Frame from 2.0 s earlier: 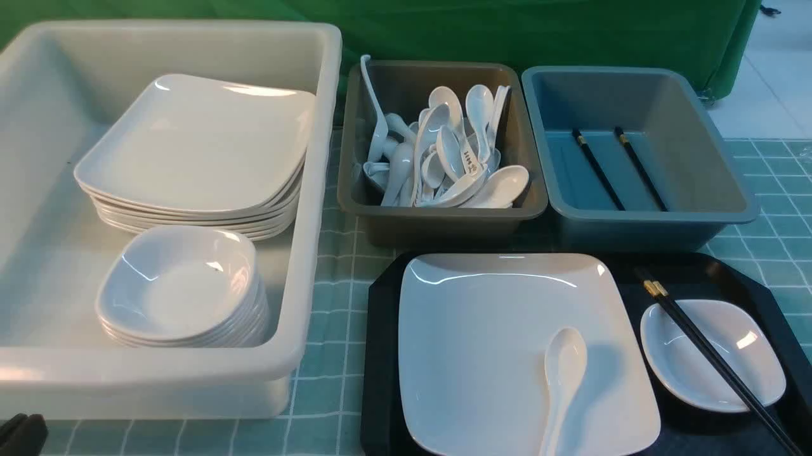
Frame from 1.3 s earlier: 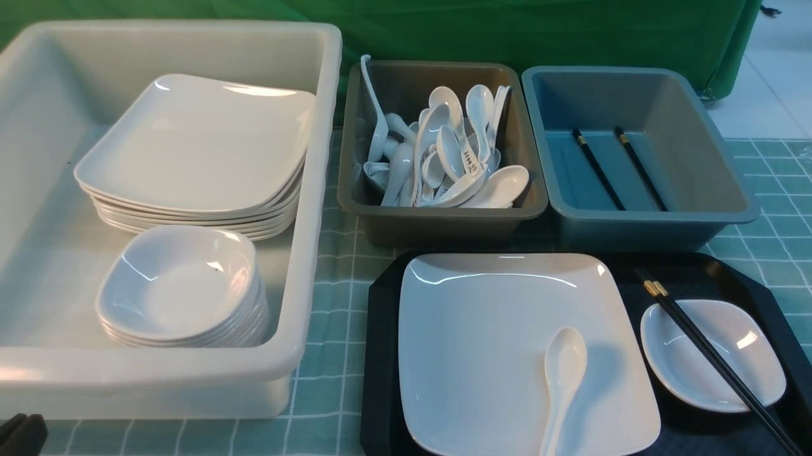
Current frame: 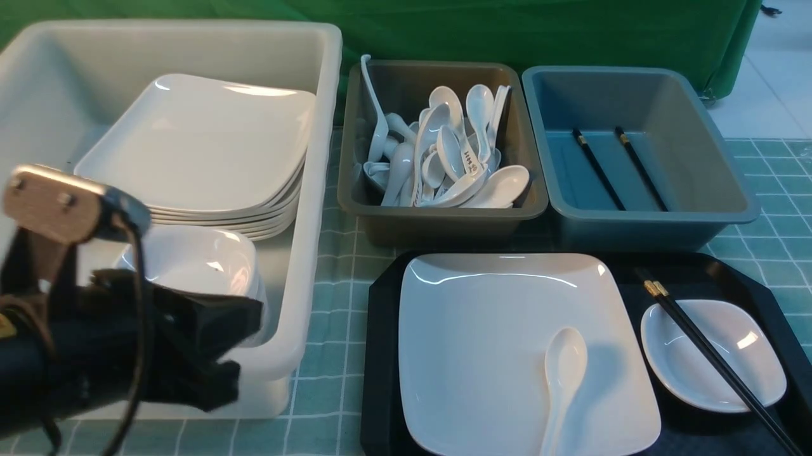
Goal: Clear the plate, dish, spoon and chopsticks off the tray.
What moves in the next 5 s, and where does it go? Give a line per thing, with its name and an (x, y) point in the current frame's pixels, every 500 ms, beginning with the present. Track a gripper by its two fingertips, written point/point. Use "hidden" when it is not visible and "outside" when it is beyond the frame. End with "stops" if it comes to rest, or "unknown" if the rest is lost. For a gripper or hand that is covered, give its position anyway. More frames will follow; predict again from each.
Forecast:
black chopstick with gold band: (717, 362) (717, 362) (717, 362) (717, 362) (724, 362) (711, 288) (664, 101) (622, 137) (593, 171) stops
black chopstick with gold band: (723, 361) (723, 361) (723, 361) (723, 361) (731, 361) (717, 287) (669, 101) (628, 137) (623, 172) stops
robot's left gripper: (248, 312)/(250, 313) (247, 310)/(249, 311) (238, 321)/(240, 322) (195, 345)/(197, 347) (197, 354)/(199, 356) (196, 352)/(198, 354) (161, 270)/(163, 271) (198, 327)/(200, 329) (311, 318)/(312, 320) (535, 391)/(539, 394) (528, 401)/(568, 440)
robot's right gripper: outside outside (751, 358)/(775, 349) (703, 335)/(741, 320) (689, 361)/(723, 350) (708, 364)/(716, 358) (645, 69)/(657, 68) (616, 114)/(634, 115) (675, 98)/(695, 96) (804, 268)/outside outside

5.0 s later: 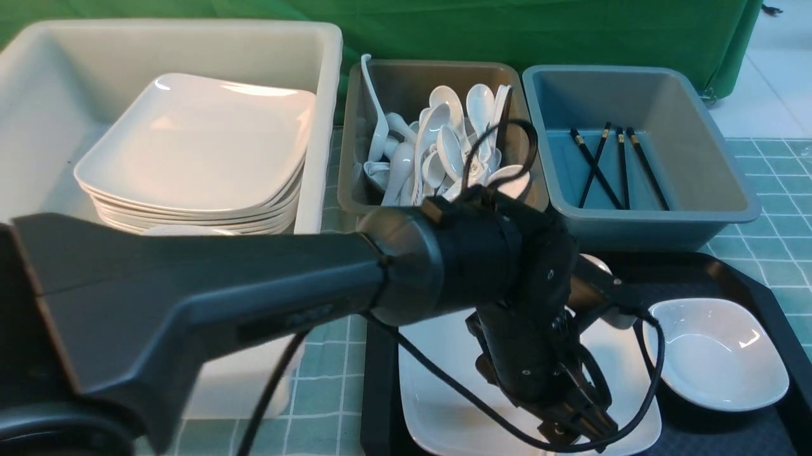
white soup spoon: (571, 395) (569, 409) (547, 154) (445, 108) (384, 138) (384, 138) (384, 138) (384, 138) hidden hidden hidden
small white dish: (716, 355) (716, 355) (716, 355) (716, 355) (716, 355) (716, 355) (716, 352) (708, 315) (378, 224) (236, 219) (203, 250)
robot's left gripper: (530, 401)/(569, 438) (543, 427)/(552, 436) (552, 189)/(560, 195) (412, 48)/(436, 55) (413, 29)/(447, 35) (338, 147)/(339, 147) (217, 239)/(219, 240) (202, 257)/(203, 258) outside outside outside
robot's right gripper: outside outside outside outside outside (700, 415)/(736, 383) (667, 404)/(692, 374) (687, 374)/(692, 369) (356, 217)/(360, 208) (159, 279)/(160, 270) (166, 326)/(168, 289)

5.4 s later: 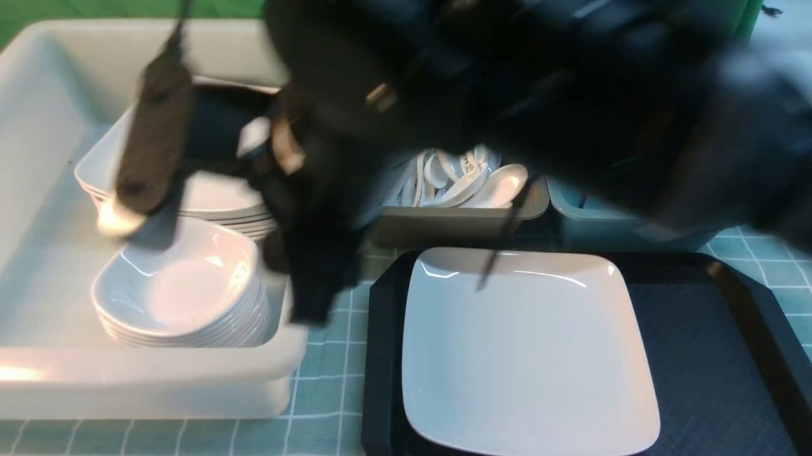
white square plate: (527, 352) (527, 352) (527, 352) (527, 352) (528, 349) (534, 343) (549, 339) (565, 297) (431, 138) (154, 35) (165, 107)
robot's left gripper: outside (345, 363)/(346, 366) (438, 404)/(438, 429) (445, 388)/(425, 439) (435, 400)/(422, 434) (460, 409)/(456, 423) (490, 408)/(490, 411) (491, 348)/(491, 353) (381, 163)/(381, 168) (123, 70)/(125, 75) (168, 143)/(170, 146)
robot's right gripper: (287, 275)/(298, 209) (653, 216)/(658, 210) outside outside outside outside outside outside outside (784, 216)/(802, 199) (783, 233)/(801, 215)

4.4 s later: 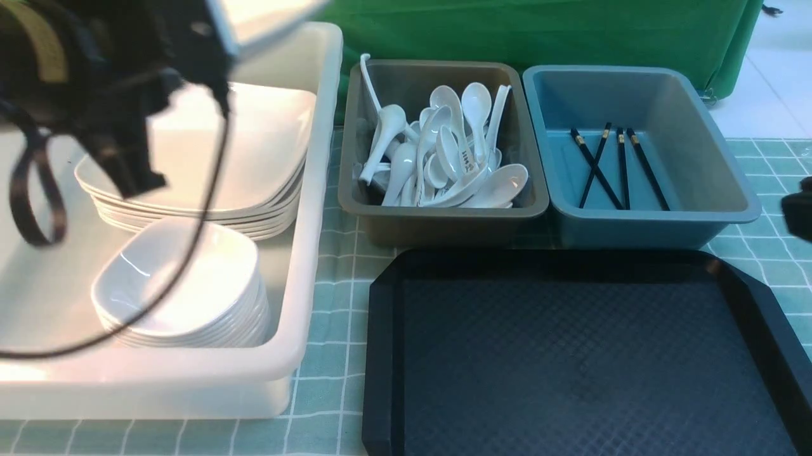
white square plate: (152, 19) (159, 101) (190, 128) (197, 137) stops
robot's left gripper: (162, 70)/(164, 75) (161, 131)/(163, 134) (195, 154)/(196, 157) (206, 129)/(230, 169) (208, 21)/(254, 51) (27, 190)/(28, 190) (83, 345)/(84, 346) (123, 415)/(125, 416) (124, 422)/(125, 423) (123, 422)/(125, 423) (109, 411)/(111, 412)
robot's right gripper: (797, 211)/outside (784, 226)/(803, 209) (782, 241)/(800, 224) (782, 262)/(799, 245) (776, 284)/(792, 267) outside (796, 328)/(802, 323) outside outside outside outside

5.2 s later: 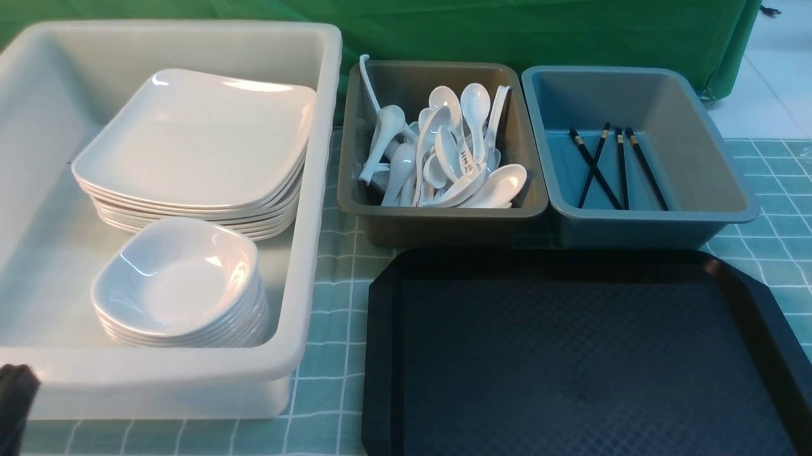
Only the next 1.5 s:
robot's left gripper: (15, 383)/(17, 383) (15, 419)/(17, 418) stops

